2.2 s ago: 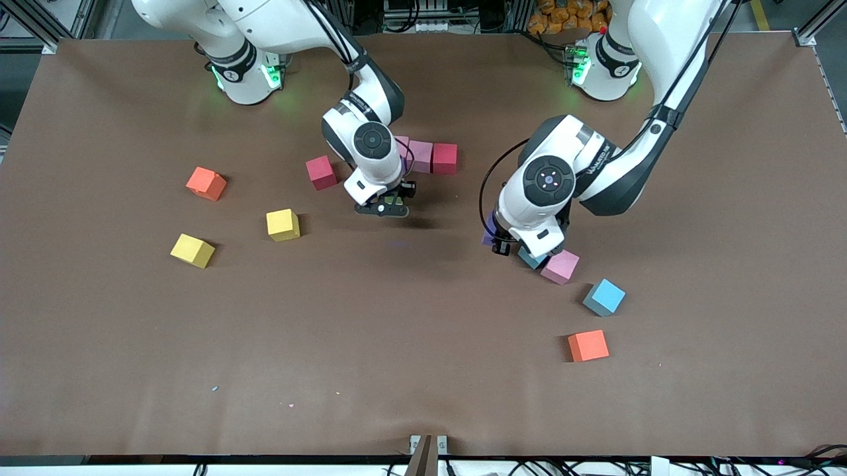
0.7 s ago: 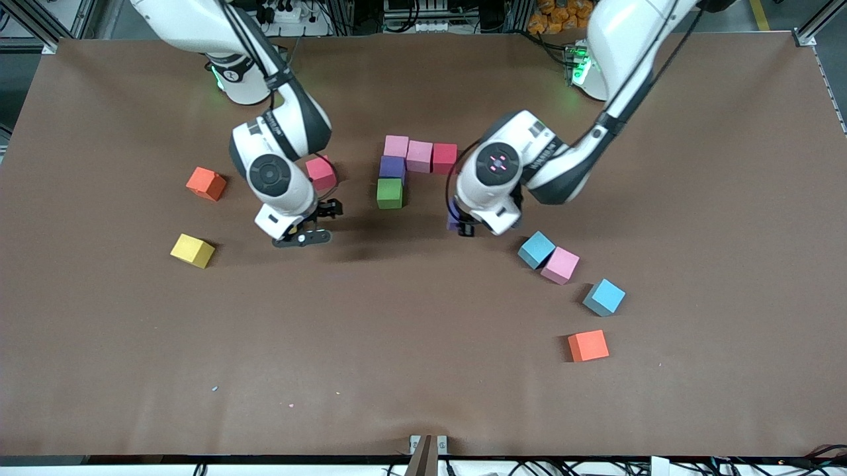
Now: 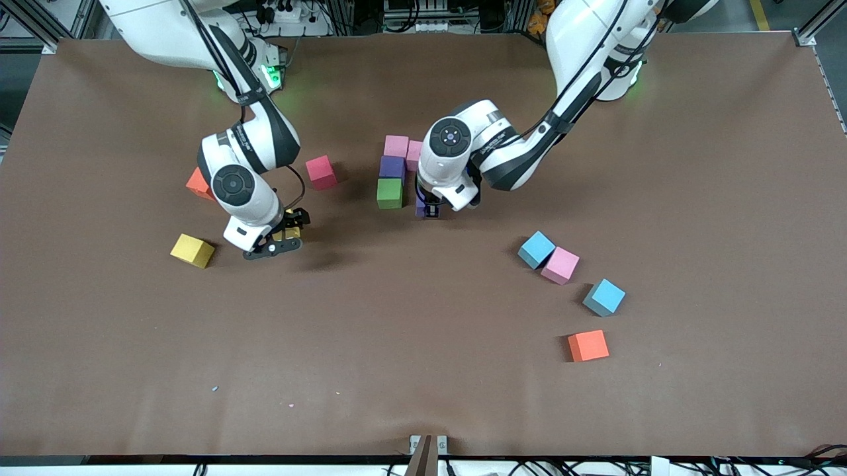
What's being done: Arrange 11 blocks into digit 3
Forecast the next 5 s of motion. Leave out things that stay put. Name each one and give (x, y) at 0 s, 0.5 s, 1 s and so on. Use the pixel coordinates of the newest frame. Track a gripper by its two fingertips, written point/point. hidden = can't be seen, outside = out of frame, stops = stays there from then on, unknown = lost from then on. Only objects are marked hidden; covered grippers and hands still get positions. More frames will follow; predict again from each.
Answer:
yellow block: (283, 225) (284, 225) (294, 225) (304, 226) (315, 229) (325, 232) (332, 231) (337, 230) (341, 229) (346, 228) (358, 227)
robot's left gripper: (428, 211)/(428, 191) (422, 210)/(422, 190) (418, 207)/(418, 187) (418, 207)/(417, 188) (417, 206)/(416, 187) (417, 207)/(416, 188) (417, 207)/(415, 187) (414, 204)/(413, 185) (415, 208)/(413, 181) (412, 210)/(411, 179) (432, 218)/(435, 185)
robot's right gripper: (264, 235)/(298, 227) (263, 233)/(295, 225) (268, 234)/(289, 230) (289, 233)/(311, 229) (312, 234)/(335, 231) (314, 238)/(336, 235) (322, 235)/(344, 231) (329, 231)/(351, 226) (329, 231)/(351, 227) (329, 231)/(351, 227) (343, 228)/(365, 226)

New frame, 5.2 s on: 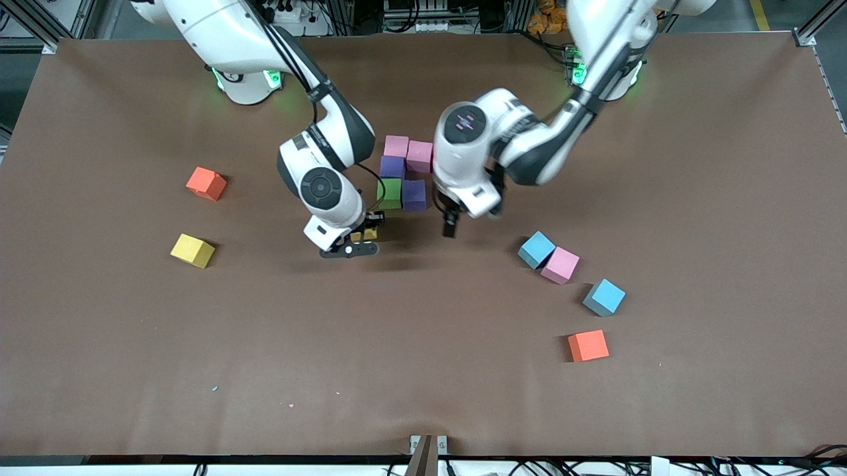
yellow block: (363, 226) (379, 225) (384, 222) stops
light blue block: (536, 250) (536, 250) (536, 250) (536, 250) (536, 250) (536, 250) (522, 246) (494, 234) (470, 219) (457, 211) (448, 205)
robot's left gripper: (451, 233)/(455, 199) (503, 265)/(517, 232) (512, 267)/(534, 240) (529, 264)/(552, 239) (531, 263)/(554, 238) (528, 259)/(545, 241) (516, 255)/(527, 238) (490, 241)/(497, 223) (468, 227)/(470, 208) (452, 219)/(452, 200) (446, 213)/(445, 194)
robot's right gripper: (351, 229)/(373, 227) (369, 229)/(390, 228) (372, 227)/(393, 227) (376, 222)/(397, 223) (378, 220)/(399, 220) (371, 219)/(403, 220) (344, 216)/(380, 217) (322, 199)/(356, 193) (309, 182)/(340, 172) (306, 179)/(337, 169) (313, 180)/(333, 173)

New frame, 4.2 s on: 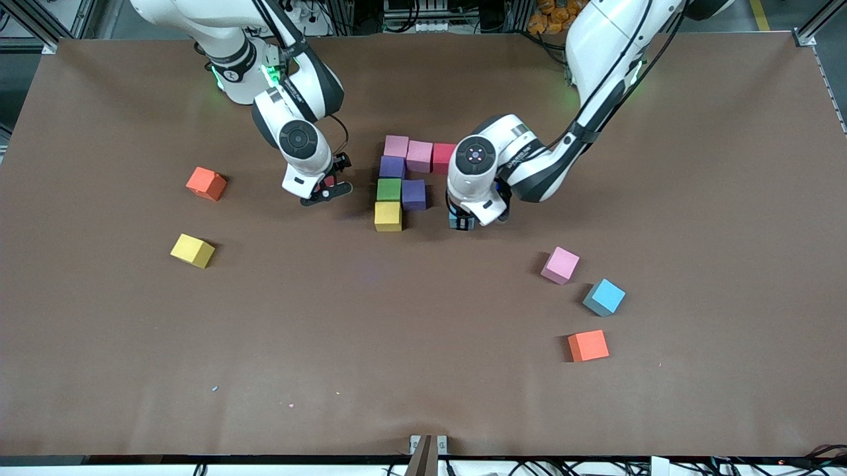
light blue block: (462, 214) (453, 208) (444, 203) (442, 201) stops
red block: (320, 172) (322, 175) (324, 182) (332, 210) (340, 238) (350, 263) (370, 264) (385, 254) (389, 246) stops
robot's left gripper: (460, 222)/(461, 203) (448, 216)/(447, 197) (444, 211)/(442, 192) (441, 208)/(440, 189) (438, 205)/(437, 186) (437, 205)/(436, 186) (437, 206)/(436, 186) (433, 212)/(431, 180) (433, 209)/(433, 177) (456, 212)/(464, 178) (486, 228)/(502, 194)
robot's right gripper: (307, 179)/(338, 169) (308, 179)/(335, 170) (316, 189)/(336, 183) (314, 216)/(335, 210) (329, 247)/(352, 242) (337, 268)/(360, 266) (355, 269)/(378, 269) (374, 256)/(396, 256) (379, 248)/(400, 248) stops

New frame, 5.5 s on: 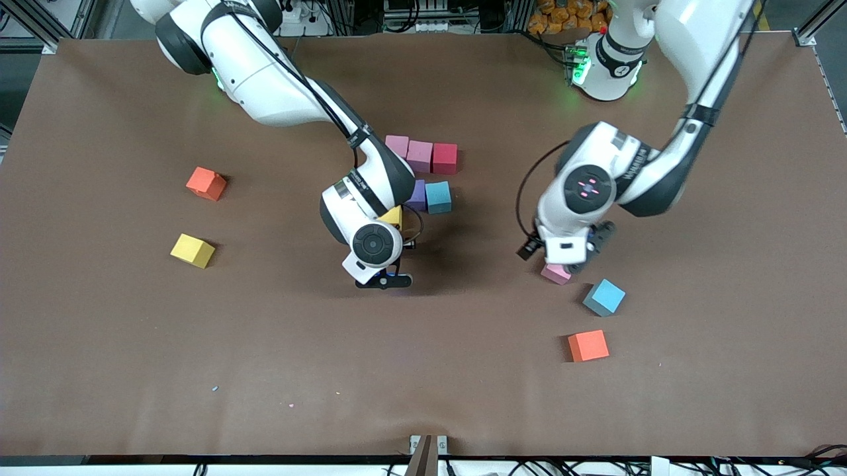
pink block: (560, 266) (560, 266) (560, 266) (560, 266) (559, 266) (557, 267) (544, 267) (510, 263) (476, 258) (448, 253) (433, 248)
robot's left gripper: (530, 251)/(555, 223) (562, 269)/(590, 245) (562, 280)/(589, 257) (567, 283)/(591, 257) (560, 282)/(580, 254) (556, 278)/(569, 259) (547, 281)/(559, 263) (502, 275)/(508, 253) (476, 268)/(479, 246) (449, 263)/(452, 242) (434, 256)/(436, 235)
robot's right gripper: (377, 245)/(399, 244) (377, 242)/(399, 241) (374, 239)/(401, 238) (369, 244)/(404, 243) (319, 280)/(357, 280) (223, 301)/(264, 298) (141, 278)/(184, 273) (69, 210)/(121, 205) (5, 172)/(63, 167) (20, 162)/(74, 161) (26, 166)/(80, 166)

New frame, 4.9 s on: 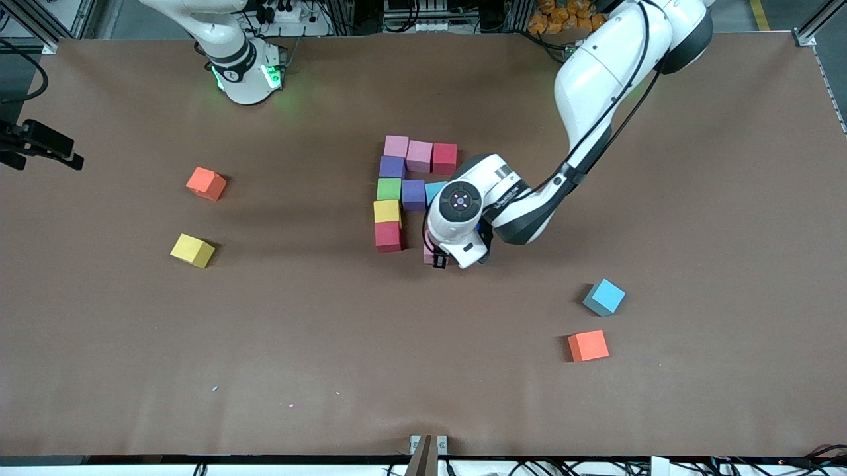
pink block: (435, 249) (423, 246) (417, 242) (413, 238) stops
robot's left gripper: (438, 258)/(441, 236) (424, 256)/(425, 235) (419, 252)/(419, 231) (415, 248)/(416, 227) (414, 247)/(415, 226) (414, 252)/(415, 219) (414, 251)/(417, 216) (461, 275)/(473, 238) (551, 316)/(570, 282) (601, 327)/(624, 296) (619, 329)/(645, 301)

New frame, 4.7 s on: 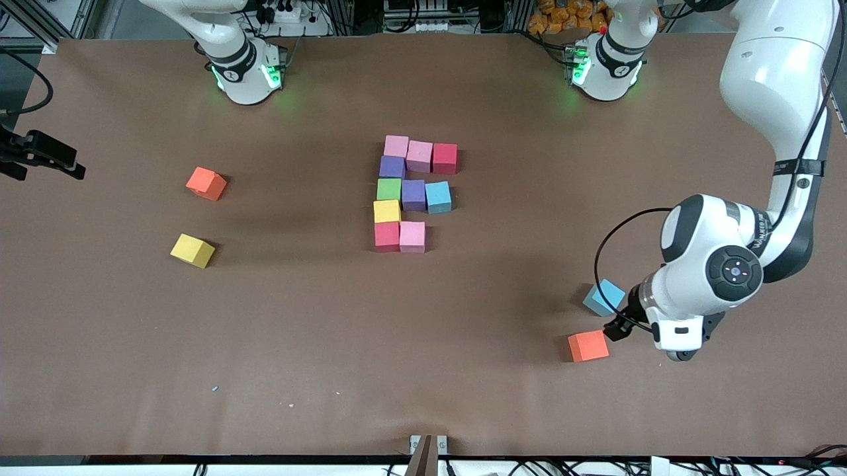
light blue block: (603, 297) (603, 297) (603, 297) (603, 297) (603, 297) (603, 297) (603, 297) (604, 297) (604, 297) (605, 297) (558, 278)
robot's left gripper: (611, 329)/(636, 299) (625, 330)/(652, 302) (614, 339)/(640, 312) (605, 341)/(631, 317) (608, 325)/(634, 300) (610, 309)/(635, 283) (610, 309)/(634, 283) (606, 310)/(631, 284) (601, 313)/(625, 288) (602, 309)/(616, 293) (563, 300)/(572, 281)

